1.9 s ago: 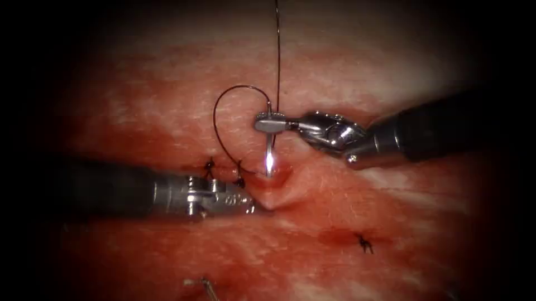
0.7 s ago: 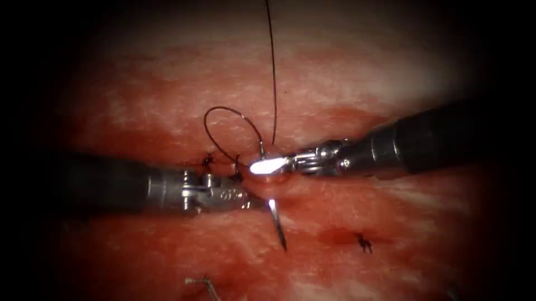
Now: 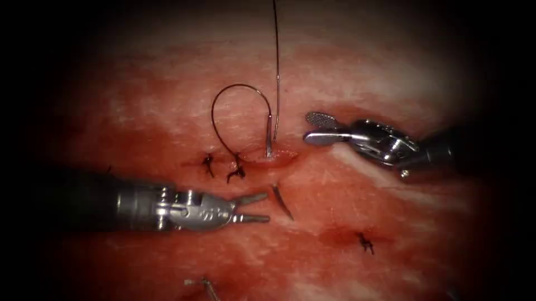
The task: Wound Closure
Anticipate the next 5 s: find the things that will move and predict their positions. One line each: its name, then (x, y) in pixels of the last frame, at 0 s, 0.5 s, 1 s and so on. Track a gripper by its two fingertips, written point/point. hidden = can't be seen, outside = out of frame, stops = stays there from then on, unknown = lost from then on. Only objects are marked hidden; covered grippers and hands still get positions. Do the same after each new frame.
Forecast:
curved suture needle: (274, 171) (274, 170) (277, 183) (279, 196) (272, 207) (256, 214) (228, 208) (214, 204) (194, 187) (197, 191) (174, 149)
black suture thread: (250, 100) (251, 100) (265, 90) (273, 85) (274, 89) (280, 92) (280, 102) (270, 109) (260, 109) (260, 109) (243, 125)
left gripper: (267, 196)/(270, 219) (289, 185)/(290, 217) (290, 192)/(290, 212) (291, 202)/(290, 213) (284, 217)/(281, 228) (266, 232)/(261, 250) (239, 235)/(234, 256) (224, 235)/(219, 258) (202, 223)/(199, 247) (205, 229)/(202, 253) (183, 176)/(181, 196)
right gripper: (307, 116)/(304, 138) (300, 120)/(297, 143) (297, 127)/(295, 150) (295, 131)/(292, 155) (290, 140)/(288, 167) (280, 160)/(280, 192) (270, 158)/(266, 190) (276, 156)/(272, 187) (265, 162)/(262, 196) (253, 181)/(252, 187) (253, 212)/(251, 219)

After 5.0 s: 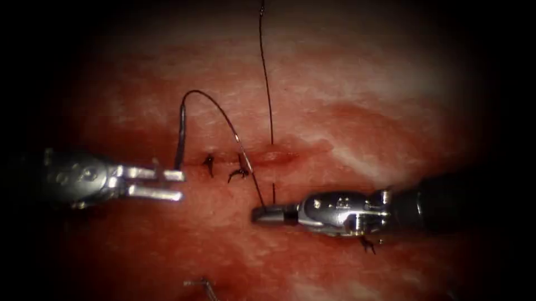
curved suture needle: (174, 149) (146, 117) (125, 97) (120, 92) (121, 89) (106, 79) (108, 80) stops
black suture thread: (243, 125) (228, 132) (216, 130) (214, 128) (226, 153) (205, 138) (204, 136) (203, 136) (202, 136) (202, 135) (202, 140)
left gripper: (183, 176)/(181, 196) (156, 137)/(155, 155) (135, 116)/(135, 134) (129, 112)/(130, 130) (131, 107)/(131, 125) (116, 97)/(116, 112) (117, 97)/(117, 112) (119, 97)/(119, 112) (120, 98)/(121, 113) stops
right gripper: (253, 212)/(251, 219) (254, 201)/(252, 237) (254, 190)/(255, 230) (249, 208)/(248, 222) (224, 283)/(224, 291) (272, 199)/(264, 242) (267, 179)/(261, 217) (262, 181)/(257, 219) (256, 183)/(253, 221) (250, 183)/(246, 220) (243, 216)/(242, 223)

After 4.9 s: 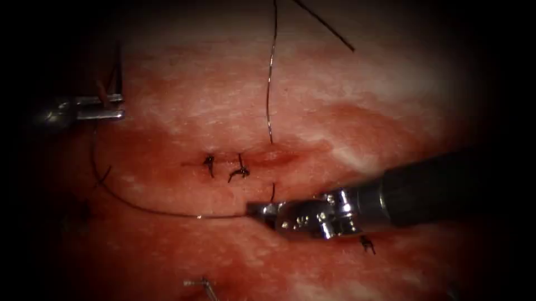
curved suture needle: (112, 81) (112, 81) (112, 82) (113, 74) (113, 72) (113, 73) (113, 72) (113, 71) (113, 72) (113, 70) (118, 67)
black suture thread: (205, 134) (187, 165) (176, 173) (176, 167) (177, 166) (178, 166) (178, 166) (177, 160) (176, 169) (179, 183) (178, 192)
left gripper: (122, 98)/(124, 114) (122, 98)/(123, 114) (122, 99)/(123, 114) (122, 91)/(123, 107) (122, 89)/(123, 105) (122, 89)/(123, 105) (123, 89)/(124, 105) (124, 89)/(125, 105) (122, 90)/(123, 105) (123, 88)/(123, 103) (128, 84)/(129, 98)
right gripper: (247, 205)/(246, 212) (227, 259)/(226, 267) (229, 250)/(227, 284) (264, 203)/(259, 240) (268, 191)/(264, 226) (270, 184)/(268, 218) (270, 184)/(269, 217) (261, 204)/(260, 216) (245, 249)/(245, 256) outside outside

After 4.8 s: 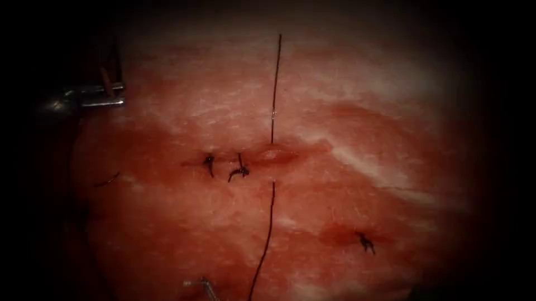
curved suture needle: (113, 69) (126, 63) (140, 58) (161, 67) (159, 68) (159, 68) (158, 65) (173, 53) (208, 35) (244, 17) (278, 4)
black suture thread: (178, 191) (176, 194) (173, 197) (172, 201) (172, 201) (172, 201) (172, 201) (173, 198) (177, 193) (181, 186) (194, 160)
left gripper: (123, 86)/(124, 101) (138, 78)/(140, 91) (154, 70)/(157, 83) (180, 60)/(189, 106) (135, 61)/(145, 117) (98, 99)/(102, 137) (97, 113)/(100, 134) (130, 119)/(130, 125) (194, 113)/(193, 119) (257, 104)/(256, 112) (320, 62)/(317, 73)
right gripper: outside outside (248, 286)/(246, 300) (273, 264)/(268, 300) (274, 260)/(269, 296) (269, 264)/(264, 300) (267, 267)/(262, 300) (268, 254)/(262, 288) (272, 222)/(264, 259) (275, 190)/(265, 228) (250, 155)/(240, 185)

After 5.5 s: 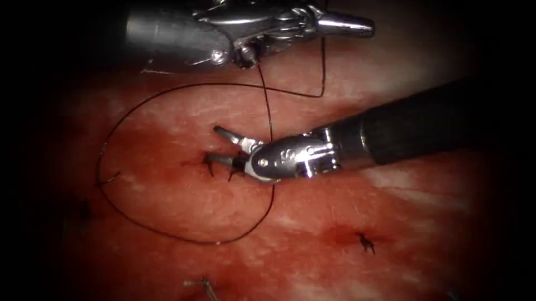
black suture thread: (209, 138) (218, 125) (214, 123) (201, 125) (190, 131) (183, 136) (176, 141) (172, 149) (168, 159) (155, 145) (155, 145)
left gripper: (374, 23)/(373, 34) outside outside outside outside outside outside outside (214, 16)/(217, 32) (157, 58)/(161, 106) (110, 87)/(98, 145)
right gripper: (214, 128)/(205, 156) (141, 126)/(133, 149) (91, 139)/(88, 153) (73, 155)/(71, 163) (81, 151)/(78, 157) (99, 134)/(96, 141) (120, 114)/(116, 120) (163, 94)/(157, 101) (234, 137)/(229, 144) (246, 145)/(242, 152) (245, 154)/(241, 161)

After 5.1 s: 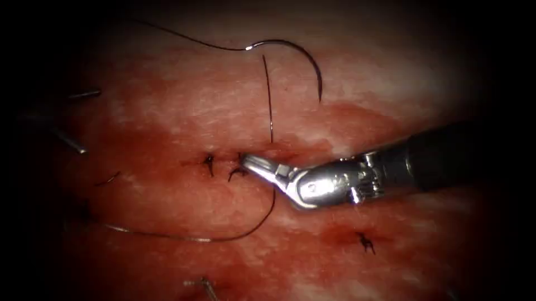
curved suture needle: (295, 58) (294, 58) (293, 58) (293, 58) (293, 56) (294, 53) (301, 52) (306, 53) (318, 53) (338, 54) (343, 55)
black suture thread: (155, 145) (155, 143) (157, 141) (159, 141) (161, 141) (169, 139) (189, 133) (199, 130) (202, 130) (206, 130) (209, 135)
left gripper: (100, 93)/(85, 152) (114, 186)/(92, 257) (129, 219)/(120, 252) (126, 213)/(122, 239) (125, 222)/(121, 241) (141, 229)/(139, 234) (190, 225)/(187, 232) (216, 229)/(212, 237) (211, 212)/(203, 241) (202, 178)/(188, 245) (170, 169)/(154, 234)
right gripper: (245, 156)/(240, 163) (244, 159)/(239, 167) (241, 163)/(237, 171) (239, 166)/(235, 173) (239, 167)/(234, 174) (247, 164)/(235, 195) (241, 193)/(229, 242) (235, 212)/(228, 257) (242, 221)/(237, 251) (252, 238)/(250, 249) (263, 248)/(261, 255)

